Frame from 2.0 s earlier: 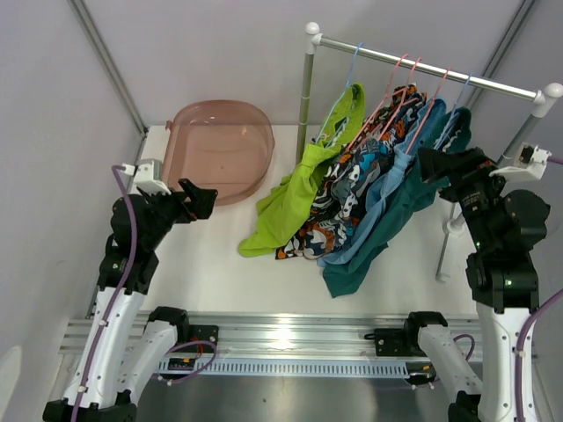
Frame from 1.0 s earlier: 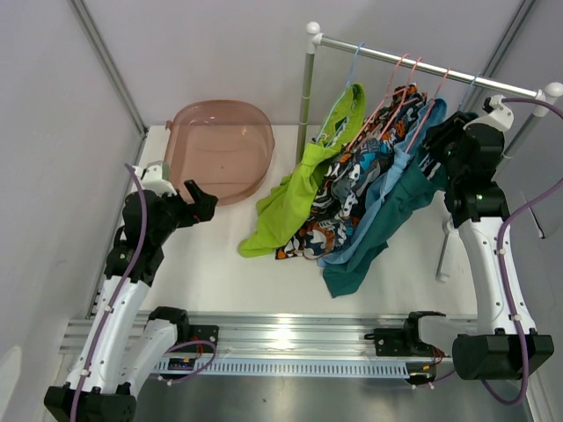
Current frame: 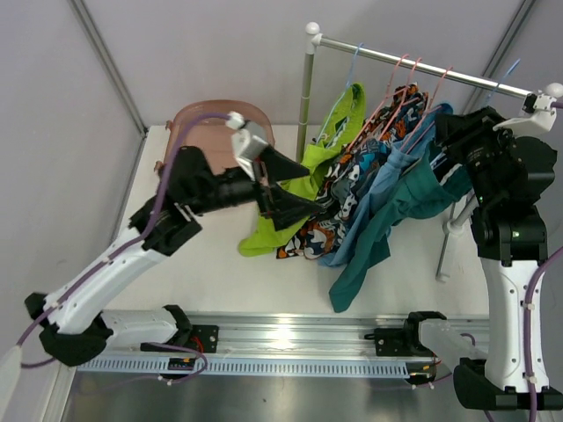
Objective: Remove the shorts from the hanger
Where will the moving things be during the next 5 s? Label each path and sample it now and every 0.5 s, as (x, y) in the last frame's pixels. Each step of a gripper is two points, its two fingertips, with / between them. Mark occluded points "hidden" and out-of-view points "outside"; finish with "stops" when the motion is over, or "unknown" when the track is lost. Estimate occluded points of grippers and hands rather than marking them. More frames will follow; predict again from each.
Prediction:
teal shorts: (398, 214) (394, 225) (390, 227) (374, 233) (374, 246) (374, 261) (296, 290) (274, 288) (257, 242) (224, 174) (214, 138)
blue wire hanger: (466, 128) (464, 135) (462, 138) (452, 143) (436, 181) (441, 164) (456, 136) (464, 141) (466, 151) (462, 143) (469, 145)
lime green shorts: (304, 180) (304, 180) (304, 180) (304, 180) (304, 180) (304, 180) (304, 180) (304, 180) (306, 176) (306, 168) (302, 168)
robot's left gripper: (312, 173)/(325, 205) (392, 214)/(403, 249) (398, 229)/(398, 229) (336, 266)/(336, 266) (389, 238)/(389, 238) (361, 272)/(361, 272) (254, 256)/(254, 256) (240, 231)/(240, 231) (220, 156)/(220, 156) (175, 49)/(175, 49) (179, 15)/(179, 15)
robot's right gripper: (439, 115)/(450, 120) (432, 127)/(442, 132) (434, 128)/(444, 133) (439, 120)/(450, 126) (424, 146)/(433, 152) (428, 137)/(438, 142) (450, 103)/(462, 110) (454, 124)/(465, 131) (442, 129)/(470, 147) (437, 143)/(464, 160) (420, 159)/(446, 174)

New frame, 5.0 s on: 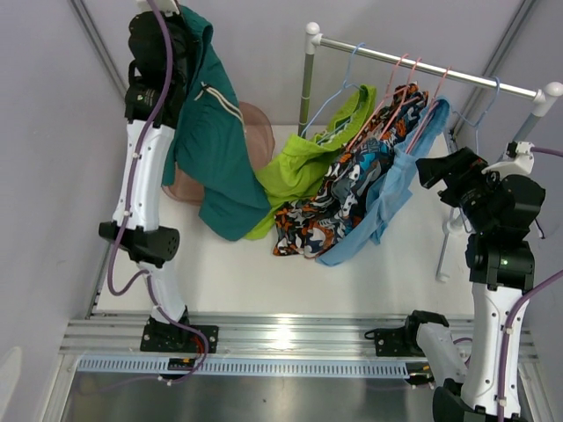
teal shorts: (214, 136) (227, 165) stops
light blue shorts: (388, 188) (388, 188) (388, 188) (388, 188) (387, 184) (395, 182) (400, 182) (404, 183) (405, 186) (393, 195) (390, 195)
blue wire hanger: (471, 145) (463, 141) (459, 145) (457, 143) (459, 144) (459, 145) (466, 145) (473, 145) (468, 145) (467, 142) (474, 141)
pink wire hanger: (427, 113) (427, 113) (427, 113) (425, 112) (417, 109) (435, 110) (442, 109) (450, 107) (449, 111) (440, 129) (440, 136)
robot's left gripper: (181, 17)/(181, 17) (199, 95)/(229, 91) (165, 128)/(200, 119) (174, 183)/(207, 178) (198, 180)/(229, 183) (299, 165)/(317, 193) (375, 204)/(388, 237) (396, 211)/(403, 229) (388, 230)/(388, 230) (350, 265)/(350, 265) (387, 236)/(387, 236)
robot's right gripper: (420, 160)/(445, 175) (420, 160)/(447, 168) (423, 120)/(446, 133) (403, 117)/(419, 127) (407, 126)/(407, 126) (424, 127)/(424, 127) (430, 125)/(430, 125) (433, 124)/(433, 124) (439, 120)/(440, 121) (438, 117)/(438, 117) (439, 122)/(439, 122)

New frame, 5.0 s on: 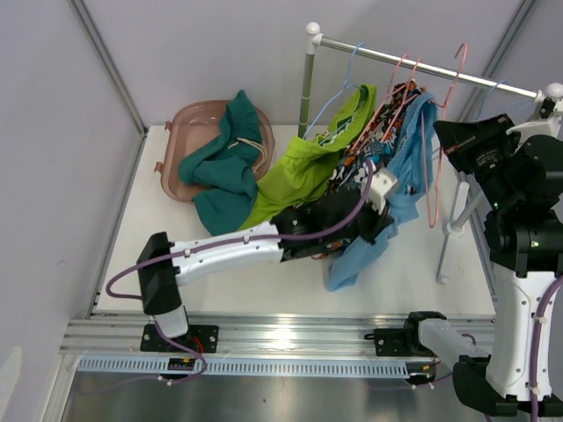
light blue shorts: (390, 195) (377, 221) (349, 249) (285, 234) (205, 145) (226, 159) stops
blue wire hanger: (475, 141) (471, 141) (467, 141) (467, 142) (469, 144) (471, 141) (468, 139) (465, 139) (462, 139) (463, 141) (464, 145)
pink wire hanger: (440, 136) (447, 129) (447, 131) (439, 142) (435, 139) (428, 141) (428, 135) (428, 135) (428, 136) (433, 139) (437, 141)
robot's left gripper: (391, 220)/(391, 220) (365, 210)/(365, 210) (326, 243)/(326, 243) (261, 158)/(261, 158) (175, 1)/(175, 1) (227, 109)/(254, 106) (198, 141)/(231, 143) (194, 189)/(226, 193) stops
robot's right gripper: (439, 123)/(440, 123) (448, 124)/(448, 124) (447, 118)/(448, 119) (435, 120)/(453, 145) (416, 154)/(434, 175) (411, 147)/(431, 159) (406, 115)/(422, 124) (381, 113)/(393, 120) (380, 113)/(390, 119) (394, 111)/(408, 119) (385, 116)/(396, 123)

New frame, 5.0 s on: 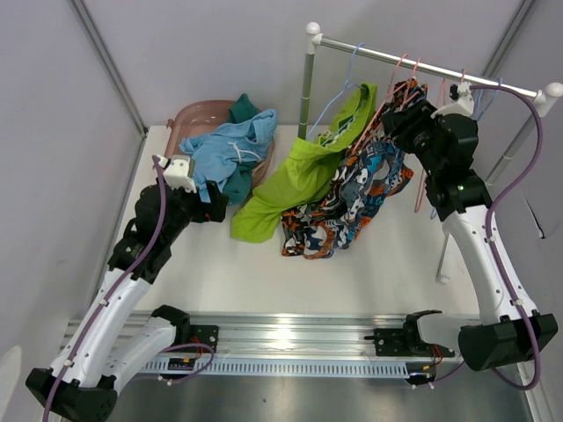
blue and orange patterned shorts: (367, 178) (371, 179) (378, 182) (384, 185) (386, 189) (388, 192) (383, 202) (386, 215) (388, 212) (387, 207) (384, 208)
blue wire hanger: (464, 145) (467, 145) (471, 145) (474, 145) (476, 145) (478, 145) (479, 145) (478, 145) (479, 149) (479, 154) (479, 158)
pink wire hanger: (404, 102) (410, 103) (418, 105) (426, 108) (431, 109) (436, 111) (434, 115) (428, 122) (425, 127) stops
robot's left gripper: (196, 192)/(227, 196) (204, 193)/(234, 199) (314, 200)/(326, 233) (369, 223)/(380, 254) (381, 226)/(389, 243) (370, 245)/(370, 245) (342, 279)/(342, 279) (354, 304)/(354, 304) (365, 309)/(365, 309) (366, 303)/(366, 303) (356, 321)/(356, 321)
robot's right gripper: (384, 116)/(396, 123) (390, 122)/(390, 122) (409, 124)/(409, 124) (409, 127)/(409, 127) (412, 128)/(412, 128) (423, 126)/(423, 126) (425, 124)/(425, 124) (421, 133)/(421, 133) (425, 125)/(425, 125) (428, 117)/(428, 117) (430, 125)/(430, 125)

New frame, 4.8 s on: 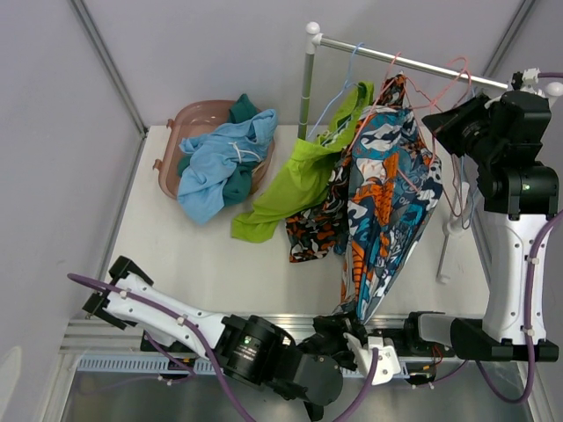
blue and orange patterned shorts: (387, 207) (377, 211) (366, 214) (404, 185) (422, 185) (409, 172) (403, 175) (402, 176) (402, 183) (403, 197) (406, 211)
blue wire hanger: (479, 156) (479, 160) (478, 165) (489, 158) (480, 150) (471, 148) (469, 146) (469, 145) (480, 148) (489, 151) (497, 153)
pink wire hanger: (445, 142) (446, 145) (446, 148) (467, 145) (467, 143) (462, 143) (460, 141) (460, 141) (466, 144) (469, 146) (470, 147)
pink wire hanger: (426, 126) (422, 134) (421, 141) (478, 100) (482, 98) (450, 95) (444, 100) (443, 101) (440, 108) (431, 117) (421, 125)
lime green shorts: (304, 172) (305, 173) (306, 174) (316, 169) stops
orange and black camouflage shorts: (346, 180) (348, 180) (350, 178) (366, 166) (366, 171) (363, 171) (363, 171) (363, 171) (363, 171) (363, 173) (363, 177)
robot's left gripper: (362, 318)/(362, 318) (339, 326)/(339, 326) (322, 329)/(322, 329) (274, 320)/(300, 349) (318, 224)/(350, 259) (407, 238)/(426, 283) (388, 206)/(417, 246) (381, 186)/(410, 216) (395, 193)/(395, 193) (399, 188)/(399, 188) (445, 229)/(445, 229)
robot's right gripper: (429, 118)/(429, 118) (426, 132)/(426, 132) (424, 138)/(424, 138) (478, 96)/(478, 96) (477, 102)/(477, 102) (447, 98)/(447, 98) (443, 101)/(443, 101) (440, 103)/(440, 103) (441, 108)/(441, 108) (429, 118)/(429, 118) (422, 121)/(422, 121)

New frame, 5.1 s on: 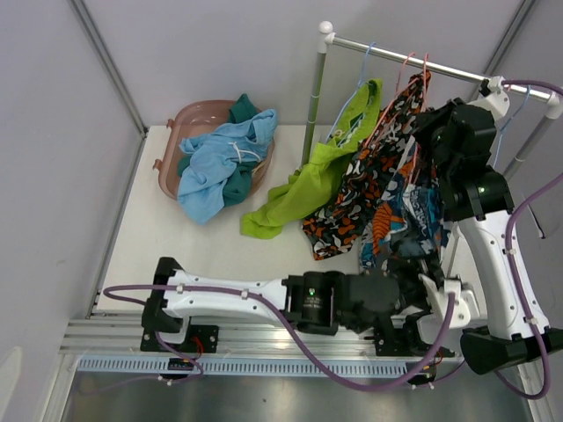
blue and orange patterned shorts: (406, 215) (407, 227) (394, 224) (378, 252) (318, 278) (207, 224) (206, 162) (212, 169) (217, 180) stops
blue wire hanger: (500, 154) (497, 154) (499, 154) (499, 154) (494, 154) (493, 154) (486, 151) (480, 145) (478, 141) stops
pink wire hanger: (471, 148) (471, 149) (474, 148) (483, 149) (476, 149) (475, 147) (471, 143) (463, 137) (458, 134) stops
pink wire hanger: (418, 127) (434, 126) (440, 134) (452, 140) (458, 126) (456, 136) (443, 132) (433, 131) (427, 129) stops
robot's left gripper: (442, 256)/(442, 256) (393, 296)/(393, 296) (385, 235)/(385, 235) (372, 234)/(372, 234) (274, 219)/(274, 219) (192, 112)/(192, 112) (175, 20)/(175, 20) (204, 115)/(232, 114) (168, 99)/(205, 96) (182, 177)/(215, 179) (195, 187)/(226, 192)
robot's right gripper: (424, 116)/(424, 116) (442, 111)/(442, 111) (444, 116)/(444, 116) (455, 127)/(455, 127) (462, 108)/(462, 108) (453, 117)/(466, 132) (432, 138)/(454, 161) (433, 124)/(456, 139) (387, 75)/(412, 87) (379, 109)/(402, 122) (379, 118)/(380, 118)

